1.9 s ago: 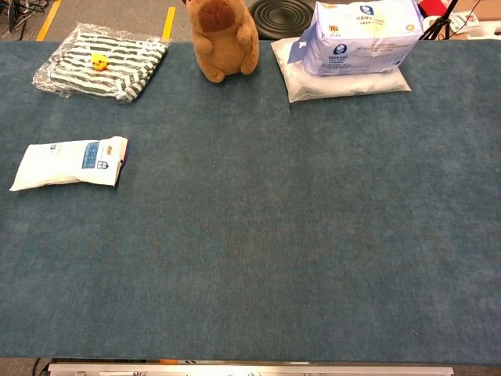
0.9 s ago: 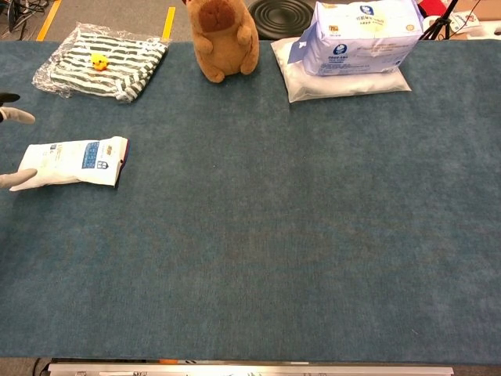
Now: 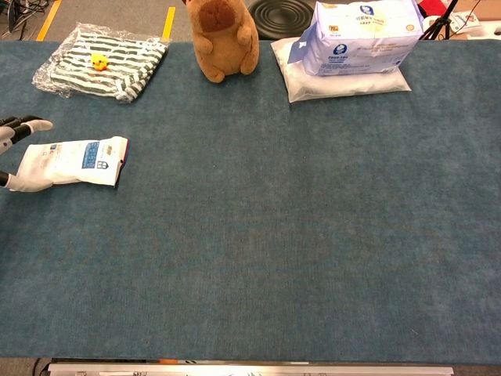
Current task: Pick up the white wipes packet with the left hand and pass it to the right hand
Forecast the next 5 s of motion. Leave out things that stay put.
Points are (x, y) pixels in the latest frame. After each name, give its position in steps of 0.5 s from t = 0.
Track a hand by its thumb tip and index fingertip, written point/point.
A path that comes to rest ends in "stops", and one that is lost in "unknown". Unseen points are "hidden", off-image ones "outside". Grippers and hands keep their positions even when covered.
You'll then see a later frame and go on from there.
white wipes packet: (72, 163) (72, 163) (72, 163) (72, 163) (72, 164) (71, 168) (83, 161) (100, 151) (131, 143) (154, 142) (167, 134)
left robot hand: (52, 183)/(52, 126) (57, 186)/(59, 132) (51, 189)/(55, 134) (47, 189)/(52, 136) (43, 189)/(52, 143) (38, 188)/(52, 146) (50, 181)/(62, 140) (68, 174)/(78, 131) (99, 164)/(109, 121) (121, 162)/(130, 119) (134, 156)/(141, 112)
right robot hand: outside outside outside outside outside outside outside outside (423, 160)/(406, 97) (369, 178)/(340, 91) (323, 186)/(289, 101)

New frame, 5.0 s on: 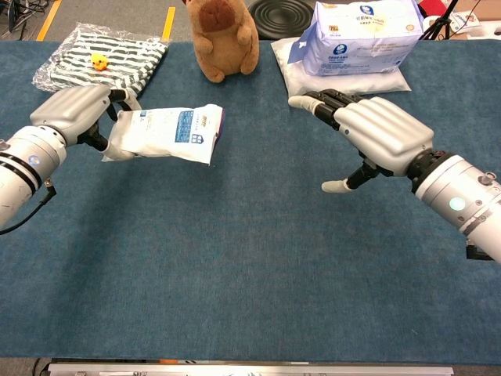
white wipes packet: (167, 134) (177, 126) (187, 126) (201, 135) (216, 145) (225, 156) (232, 166) (239, 179) (246, 191) (250, 194) (253, 189)
left robot hand: (134, 156)/(141, 112) (145, 151)/(149, 106) (154, 153)/(159, 105) (163, 162)/(171, 111) (174, 172)/(185, 120) (180, 182)/(193, 130) (185, 192)/(200, 139) (191, 202)/(209, 150) (196, 212)/(218, 161) (198, 217)/(220, 164) (199, 217)/(221, 163)
right robot hand: (323, 186)/(289, 101) (302, 182)/(270, 97) (291, 185)/(256, 95) (293, 185)/(257, 92) (292, 185)/(251, 93) (290, 181)/(253, 106) (288, 180)/(255, 120) (288, 185)/(254, 133) (292, 192)/(255, 148) (294, 191)/(267, 161) (295, 179)/(273, 157)

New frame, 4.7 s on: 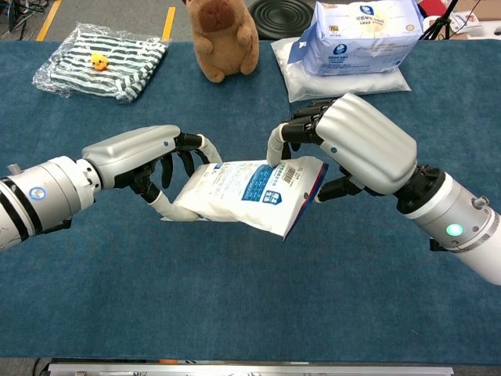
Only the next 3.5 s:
white wipes packet: (251, 193) (254, 186) (274, 193) (255, 180) (284, 162) (370, 144) (427, 114) (431, 106)
left robot hand: (198, 217)/(221, 164) (199, 217)/(221, 162) (188, 228)/(223, 167) (183, 226)/(219, 156) (159, 212)/(187, 134) (114, 181)/(124, 98) (42, 168)/(38, 85) (16, 169)/(5, 87)
right robot hand: (294, 189)/(272, 164) (296, 172)/(274, 152) (296, 159)/(289, 147) (299, 150)/(296, 138) (327, 125)/(327, 113) (389, 101)/(390, 89) (478, 81)/(480, 67) outside

